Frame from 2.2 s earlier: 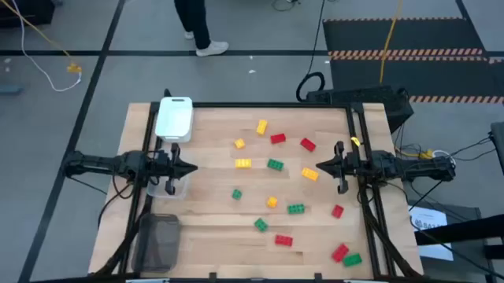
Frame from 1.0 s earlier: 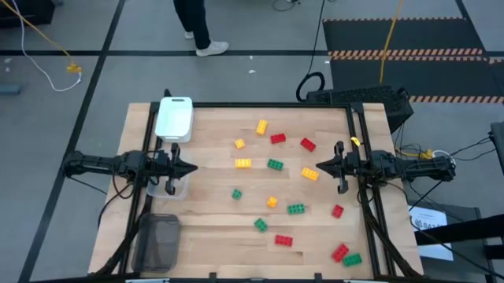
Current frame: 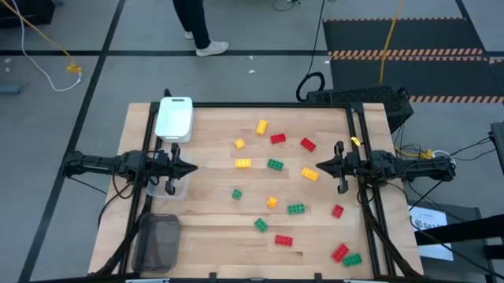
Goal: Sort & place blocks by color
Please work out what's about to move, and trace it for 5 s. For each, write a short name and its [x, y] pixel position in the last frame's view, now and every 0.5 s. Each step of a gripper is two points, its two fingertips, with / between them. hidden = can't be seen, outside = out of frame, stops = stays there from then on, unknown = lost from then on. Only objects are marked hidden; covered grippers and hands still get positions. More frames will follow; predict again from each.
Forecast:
robot's left gripper: [198, 169]/[198, 169] [198, 169]/[198, 169] [198, 168]/[198, 169] [198, 168]/[198, 168] [190, 142]/[190, 144] [194, 122]/[202, 130] [213, 127]/[221, 137] [212, 131]/[220, 143] stops
robot's right gripper: [316, 167]/[316, 167] [317, 166]/[317, 166] [317, 166]/[317, 166] [324, 148]/[324, 148] [321, 136]/[322, 133] [299, 119]/[306, 109] [303, 128]/[309, 119] [311, 142]/[316, 134] [307, 145]/[313, 138] [307, 150]/[312, 143] [307, 149]/[309, 144]

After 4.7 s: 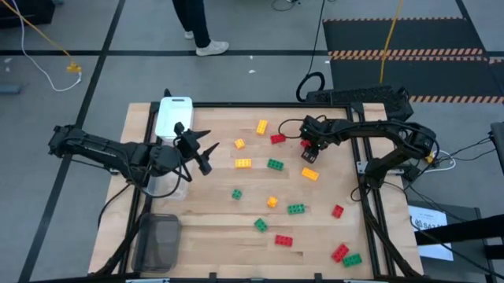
red block: [308, 145] [307, 145] [279, 147] [266, 169] [259, 164] [258, 165] [254, 163] [239, 154] [213, 149] hidden hidden
robot's left gripper: [212, 131]/[220, 143] [212, 131]/[220, 143] [225, 140]/[230, 153] [250, 157]/[252, 172] [253, 160]/[255, 175] [258, 157]/[259, 172] [258, 161]/[259, 169] [250, 151]/[253, 159] [208, 146]/[212, 151] [173, 159]/[179, 162] [166, 166]/[172, 170]
robot's right gripper: [307, 150]/[311, 143] [306, 148]/[309, 144] [279, 154]/[279, 148] [267, 173]/[266, 166] [260, 169]/[260, 162] [258, 171]/[258, 164] [258, 171]/[258, 163] [260, 167]/[262, 152] [265, 162]/[268, 147] [268, 161]/[271, 146] [269, 160]/[272, 145]

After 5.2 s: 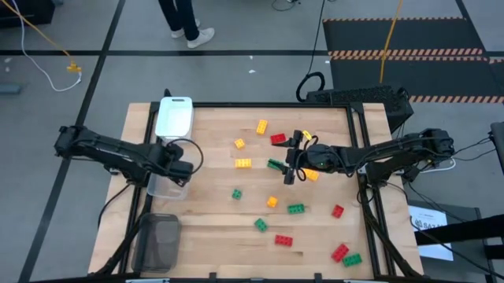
green block: [275, 164] [275, 164] [275, 164] [275, 164] [275, 164] [270, 164] [265, 164] [262, 166] [262, 171] stops
robot's left gripper: [166, 165]/[175, 172] [174, 158]/[186, 168] [231, 141]/[237, 155] [236, 151]/[242, 165] [237, 153]/[242, 166] [237, 153]/[242, 166] [237, 153]/[243, 166] [248, 159]/[251, 173] [256, 159]/[259, 177] [256, 166]/[257, 184] [256, 162]/[259, 179]
robot's right gripper: [269, 160]/[272, 145] [269, 158]/[272, 143] [278, 161]/[281, 149] [275, 169]/[279, 157] [275, 170]/[279, 158] [274, 171]/[277, 161] [269, 165]/[270, 159] [263, 167]/[264, 161] [263, 176]/[263, 169] stops

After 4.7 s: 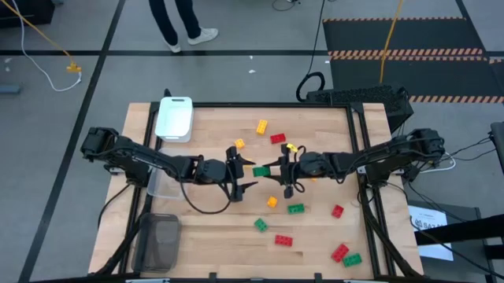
green block: [261, 171] [261, 171] [261, 168] [257, 162] [233, 137] hidden hidden hidden hidden [183, 115] [183, 115]
robot's left gripper: [255, 163]/[258, 180] [257, 161]/[260, 179] [257, 162]/[260, 176] [257, 160]/[259, 168] [230, 132]/[235, 137] [193, 108]/[201, 111] [175, 110]/[182, 111] [172, 110]/[185, 113] [209, 115]/[222, 121] [239, 149]/[243, 162] [243, 158]/[246, 172]
robot's right gripper: [263, 174]/[263, 168] [263, 174]/[263, 167] [262, 174]/[262, 167] [262, 173]/[263, 160] [263, 170]/[264, 156] [271, 167]/[272, 153] [279, 165]/[280, 151] [279, 165]/[280, 151] [285, 157]/[289, 144] [289, 159]/[293, 147] [303, 173]/[307, 162]

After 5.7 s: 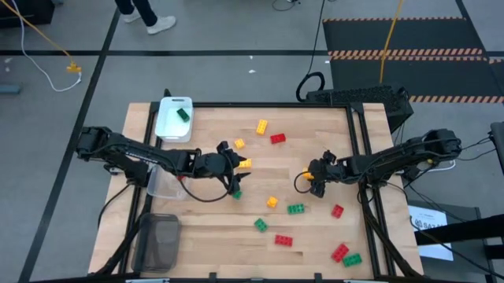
yellow block: [310, 174] [299, 172] [287, 170] [278, 170] [272, 171] [267, 175] [266, 175] [266, 175] [265, 175] [261, 173] [232, 188]
robot's left gripper: [247, 160]/[251, 173] [249, 160]/[252, 174] [251, 163]/[254, 176] [257, 164]/[259, 180] [260, 161]/[262, 179] [263, 167]/[264, 186] [263, 167]/[264, 186] [267, 170]/[268, 183] [267, 171]/[268, 181] [263, 170]/[264, 178] [233, 186]/[234, 193]
robot's right gripper: [307, 180]/[311, 169] [304, 177]/[306, 172] [284, 174]/[285, 168] [277, 173]/[277, 165] [271, 176]/[271, 169] [265, 180]/[265, 173] [265, 179]/[264, 172] [265, 180]/[265, 173] [265, 179]/[265, 171] [268, 178]/[269, 165] [269, 176]/[270, 163]

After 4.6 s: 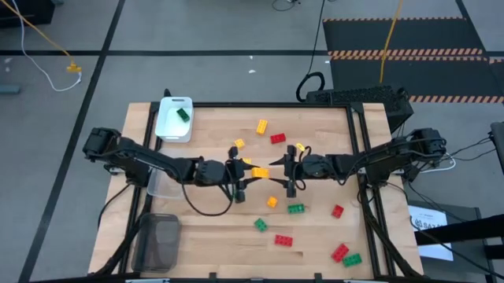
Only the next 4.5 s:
yellow block: [260, 172] [225, 192] [201, 214] hidden hidden [158, 242] hidden hidden hidden [165, 238]
robot's left gripper: [259, 169]/[260, 178] [225, 190]/[227, 197] [199, 211]/[202, 217] [186, 227]/[189, 233] [167, 232]/[171, 238] [155, 237]/[159, 243] [153, 237]/[158, 243] [153, 239]/[159, 246] [159, 232]/[168, 244] [187, 219]/[192, 230]

